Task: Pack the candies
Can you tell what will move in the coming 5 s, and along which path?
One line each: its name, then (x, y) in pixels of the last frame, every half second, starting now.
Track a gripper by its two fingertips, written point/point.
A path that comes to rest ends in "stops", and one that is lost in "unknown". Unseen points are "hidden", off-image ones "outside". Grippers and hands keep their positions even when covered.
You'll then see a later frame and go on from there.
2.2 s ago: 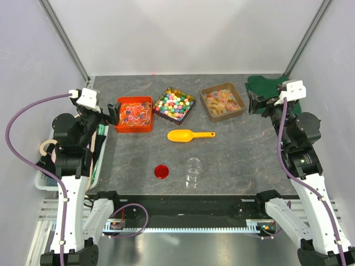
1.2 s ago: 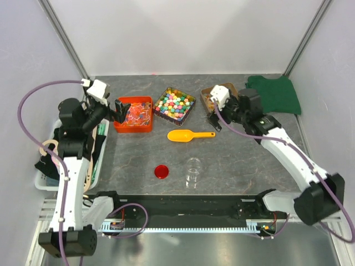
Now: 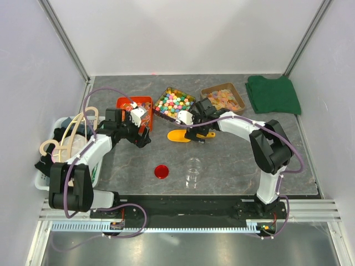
orange tray of lollipops: (134, 114) (134, 113) (135, 104) (136, 94) (135, 93) (135, 91) stops
square tin of colourful candies: (174, 106) (174, 106) (174, 106) (174, 106) (174, 106) (174, 106) (172, 112) (164, 130) (162, 133) stops
yellow plastic scoop: (190, 135) (193, 133) (204, 135) (212, 139) (216, 139) (219, 139) (222, 139) (222, 138) (218, 128) (213, 116) (201, 114)
robot's left gripper: (139, 130)/(150, 140) (137, 131)/(149, 140) (132, 120)/(146, 127) (129, 102)/(144, 108) (138, 98)/(153, 105) (154, 96)/(167, 104) (149, 109)/(163, 118) (142, 128)/(155, 137) (137, 121)/(152, 131) (163, 81)/(175, 95) (173, 96)/(182, 107)
robot's right gripper: (196, 140)/(198, 125) (198, 135)/(199, 131) (213, 141)/(215, 137) (224, 144)/(226, 140) (235, 149)/(237, 145) (234, 147)/(236, 143) (234, 147)/(236, 143) (233, 147)/(236, 143) (233, 146)/(236, 142) (222, 121)/(225, 116) (207, 122)/(209, 118)

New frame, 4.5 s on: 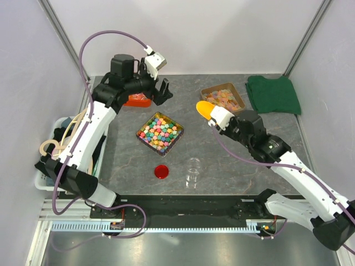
yellow plastic scoop: (214, 116) (202, 114) (194, 113) (190, 111) (188, 110) (187, 111) (187, 115) (185, 116) stops
robot's left gripper: (160, 81)/(173, 95) (173, 96)/(182, 107) (174, 106)/(181, 115) (177, 109)/(182, 116) (178, 111)/(181, 114) (179, 112)/(180, 114) stops
robot's right gripper: (226, 125)/(228, 120) (208, 123)/(209, 118) (205, 119)/(207, 114) (200, 119)/(202, 114) (198, 120)/(200, 116) (196, 122)/(198, 117) (194, 130)/(203, 111) (196, 128)/(205, 107) (192, 126)/(199, 110) (192, 123)/(196, 116) (191, 122)/(194, 116)

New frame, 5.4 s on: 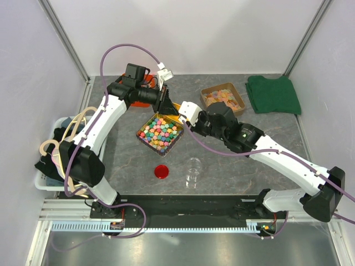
yellow plastic scoop: (181, 115) (184, 115) (185, 117) (187, 118) (189, 118) (188, 117) (187, 117) stops
robot's right gripper: (190, 122)/(193, 117) (192, 121)/(195, 116) (194, 124)/(196, 119) (194, 124)/(196, 119) (193, 121)/(198, 111) (192, 125)/(198, 113) (191, 125)/(197, 113) (191, 123)/(196, 112) (190, 123)/(195, 113) (190, 122)/(192, 118) (190, 122)/(192, 117)

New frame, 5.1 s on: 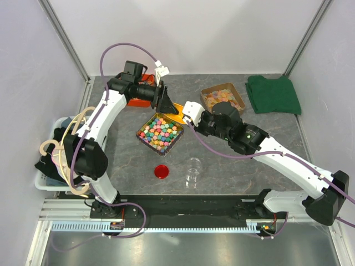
yellow plastic scoop: (184, 116) (186, 116) (187, 117) (187, 117) (185, 116) (181, 122) (178, 122) (175, 121) (171, 125) stops
robot's left gripper: (174, 107)/(178, 112) (159, 104)/(167, 109) (135, 118)/(147, 125) (136, 121)/(143, 126) (138, 127)/(142, 130) (143, 129)/(143, 129) (144, 121)/(144, 121) (145, 124)/(145, 124) (146, 124)/(146, 124) (146, 127)/(146, 127) (147, 129)/(147, 129)
robot's right gripper: (190, 122)/(192, 117) (194, 124)/(196, 119) (195, 123)/(197, 118) (195, 123)/(197, 118) (194, 123)/(196, 119) (188, 123)/(189, 118) (190, 119)/(189, 115) (189, 121)/(186, 117) (187, 121)/(185, 118) (187, 123)/(184, 120) (186, 128)/(183, 125)

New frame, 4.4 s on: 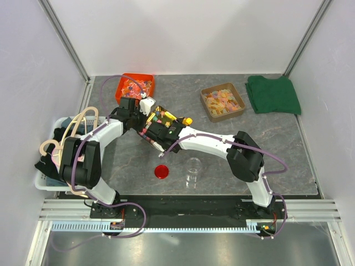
square tin of colourful candies: (161, 129) (161, 131) (162, 133) (162, 134) stops
yellow plastic scoop: (171, 125) (171, 126) (172, 128) (173, 131) (171, 134) (173, 138) (173, 139) (171, 136) (175, 131) (183, 123) (193, 124)
robot's left gripper: (146, 125)/(146, 125) (147, 128)/(147, 128) (147, 129)/(147, 129) (149, 128)/(149, 128) (148, 128)/(148, 128) (149, 128)/(149, 128) (149, 128)/(149, 128) (149, 128)/(149, 128) (149, 128)/(149, 128) (150, 130)/(150, 130) (149, 131)/(149, 131)
robot's right gripper: (188, 122)/(184, 119) (187, 126)/(183, 123) (185, 131)/(182, 127) (182, 136)/(180, 133) (180, 140)/(178, 136) (180, 140)/(179, 136) (179, 141)/(178, 137) (177, 139)/(177, 135) (181, 136)/(181, 132) (188, 128)/(188, 124) (198, 128)/(198, 124)

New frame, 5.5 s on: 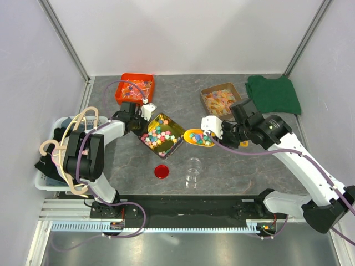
yellow plastic scoop: (212, 140) (224, 155) (225, 159) (222, 159) (219, 157) (216, 156) (215, 156) (215, 156) (215, 157) (214, 155) (212, 152)
robot's right gripper: (218, 144)/(218, 139) (230, 159)/(230, 154) (231, 162)/(230, 157) (229, 161)/(228, 156) (228, 159)/(227, 154) (225, 157)/(224, 152) (227, 155)/(225, 150) (228, 155)/(227, 150) (228, 155)/(226, 150) (228, 155)/(226, 150) (228, 152)/(227, 147)

